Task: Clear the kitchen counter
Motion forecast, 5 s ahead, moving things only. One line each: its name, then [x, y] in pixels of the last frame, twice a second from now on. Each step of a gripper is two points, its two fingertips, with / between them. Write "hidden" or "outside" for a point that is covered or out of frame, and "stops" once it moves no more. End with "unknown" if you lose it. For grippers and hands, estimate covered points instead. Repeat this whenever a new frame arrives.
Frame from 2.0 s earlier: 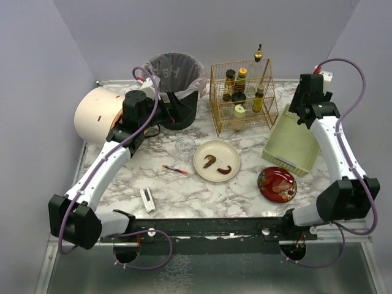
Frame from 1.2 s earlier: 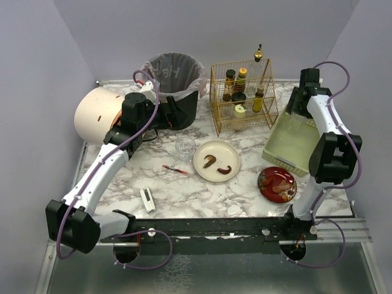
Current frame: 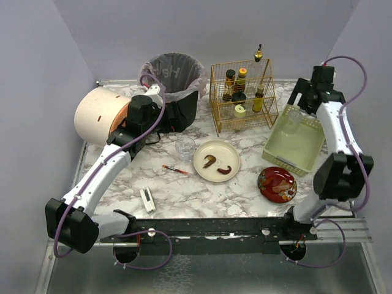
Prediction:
clear faceted glass tumbler: [185, 148] hidden hidden hidden hidden hidden [219, 113] [227, 112] [234, 111] [237, 110] [238, 109]
robot's left gripper: [171, 120]/[190, 121] [183, 143]/[202, 148] [189, 148]/[199, 152] [194, 151]/[195, 151] [192, 139]/[192, 139] [197, 108]/[198, 108] [218, 112]/[219, 113] [228, 106]/[228, 106] [231, 108]/[231, 108] [234, 110]/[234, 110] [235, 110]/[235, 110]
robot's right gripper: [293, 103]/[314, 111] [278, 97]/[294, 105] [277, 104]/[293, 112] [279, 108]/[296, 115] [282, 107]/[300, 114] [266, 104]/[275, 109] [252, 103]/[253, 107] [249, 102]/[248, 105] [250, 104]/[247, 104] [248, 106]/[245, 106] [247, 107]/[241, 108]

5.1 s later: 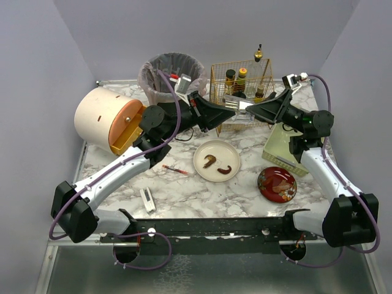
clear faceted glass tumbler: [238, 109] [237, 108] [255, 103] [292, 108] [313, 116] [312, 125] [309, 128] stops
robot's left gripper: [235, 110]/[235, 111] [232, 110]/[233, 112] [197, 97]/[209, 103] [174, 112]/[194, 116] [174, 117]/[194, 121] [175, 117]/[194, 121] [175, 117]/[194, 121] [176, 119]/[195, 122] [176, 119]/[195, 122] [176, 119]/[195, 122] [179, 124]/[199, 126]
robot's right gripper: [247, 108]/[241, 109] [245, 109]/[242, 110] [254, 96]/[263, 98] [297, 99]/[314, 105] [319, 112]/[336, 117] [309, 121]/[325, 125] [304, 121]/[319, 125] [306, 120]/[321, 124] [305, 119]/[323, 124] [315, 108]/[336, 114] [302, 84]/[321, 93]

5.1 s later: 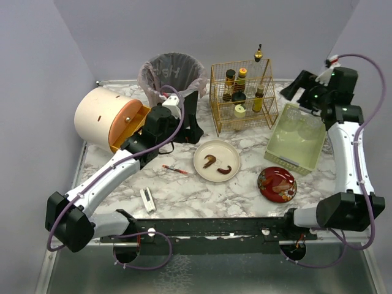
cream plate: [217, 160] [217, 160] [217, 160] [217, 160] [215, 158] [215, 159] [214, 156] [214, 152] [216, 144] [218, 129] [216, 114]
brown shrimp: [210, 161] [210, 161] [210, 161] [210, 161] [208, 157] [207, 158] [206, 155] [206, 150] [208, 143] [210, 129] [212, 117]
dark red curved food scrap: [225, 170] [225, 170] [225, 170] [225, 170] [221, 169] [221, 170] [221, 168] [221, 164] [224, 158] [226, 144] [225, 128]
robot's left gripper: [183, 128]/[203, 131] [186, 150]/[205, 151] [188, 158]/[205, 158] [188, 160]/[204, 160] [186, 158]/[202, 158] [183, 151]/[199, 149] [187, 149]/[200, 147] [191, 148]/[198, 147] [196, 144]/[196, 143] [197, 126]/[197, 126] [196, 107]/[197, 107]
robot's right gripper: [281, 92]/[298, 99] [235, 145]/[248, 147] [233, 154]/[244, 156] [233, 157]/[241, 159] [234, 156]/[235, 156] [234, 159]/[235, 160] [234, 154]/[235, 155] [234, 150]/[234, 150] [235, 146]/[237, 146] [246, 127]/[260, 130] [249, 120]/[262, 122]

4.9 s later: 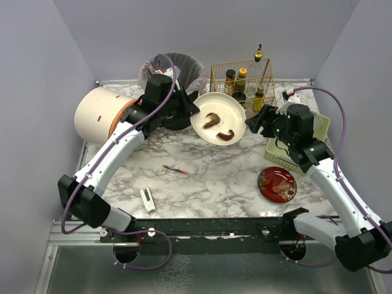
cream plate: [218, 119] [209, 94] [207, 91] [182, 67] [164, 62] [165, 60] [169, 55] [176, 53] [197, 57] [227, 76] [261, 104]
brown shrimp: [212, 120] [214, 106] [213, 103] [189, 78] [173, 74] [171, 76] [175, 76] hidden hidden hidden hidden
dark red curved food scrap: [225, 135] [225, 98] [224, 96] [198, 70] [180, 68] [179, 73] [183, 75] hidden hidden hidden hidden
robot's left gripper: [197, 109]/[197, 109] [187, 91]/[187, 91] [184, 88]/[185, 88] [158, 63]/[159, 62] [143, 60]/[144, 59] [134, 54]/[134, 54] [154, 46]/[154, 47] [155, 45]/[156, 46] [162, 42]/[163, 42] [215, 87]/[215, 87] [263, 112]/[264, 112]
robot's right gripper: [249, 120]/[262, 123] [255, 125]/[269, 128] [256, 124]/[270, 127] [255, 127]/[269, 130] [253, 130]/[268, 132] [251, 132]/[265, 134] [249, 132]/[263, 135] [249, 131]/[263, 134] [260, 110]/[275, 113] [311, 87]/[328, 89] [318, 91]/[337, 100]

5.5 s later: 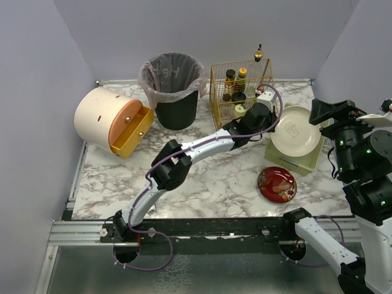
cream plate: [295, 131] [296, 136] [294, 142] [293, 146] stops
robot's left gripper: [276, 119]/[277, 119] [279, 123]/[280, 123] [277, 128]/[281, 130] [276, 128]/[285, 132] [274, 121]/[285, 126] [249, 150]/[260, 152] [249, 170]/[260, 171] [253, 176]/[263, 177] [257, 175]/[264, 176] [261, 176]/[266, 177] [260, 178]/[261, 178]
robot's right gripper: [316, 98]/[335, 108] [309, 102]/[328, 111] [305, 104]/[324, 112] [302, 104]/[322, 113] [304, 106]/[323, 113] [302, 109]/[321, 116] [300, 110]/[320, 116] [298, 110]/[318, 117] [298, 111]/[317, 117] stops

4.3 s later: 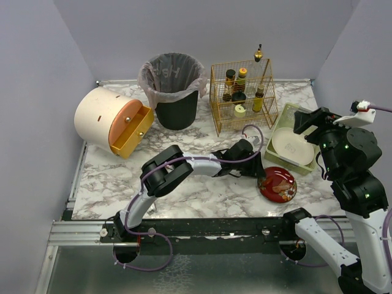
red floral plate: [277, 184] [278, 185] [264, 187] [243, 185] [228, 179] [223, 175] [223, 176] [223, 173] [220, 171] [217, 165] [219, 144]
pink meat slice: [281, 187] [282, 187] [268, 190] [248, 187] [233, 181] [228, 178] [228, 178] [227, 176] [223, 177] [217, 174] [214, 152]
robot's left gripper: [258, 175]/[265, 176] [262, 177]/[263, 178] [249, 180]/[249, 180] [228, 177]/[228, 177] [213, 172]/[213, 172] [208, 168]/[208, 168] [208, 167]/[208, 167] [209, 163]/[209, 163] [207, 161]/[208, 161] [204, 146]/[210, 147] [190, 110]/[205, 114]
robot's right gripper: [298, 111]/[317, 117] [297, 111]/[316, 118] [291, 114]/[310, 120] [265, 122]/[283, 124] [241, 145]/[255, 144] [231, 157]/[241, 156] [226, 163]/[232, 162] [225, 163]/[227, 163] [224, 162]/[225, 162] [223, 158]/[224, 159] [226, 140]/[227, 141]

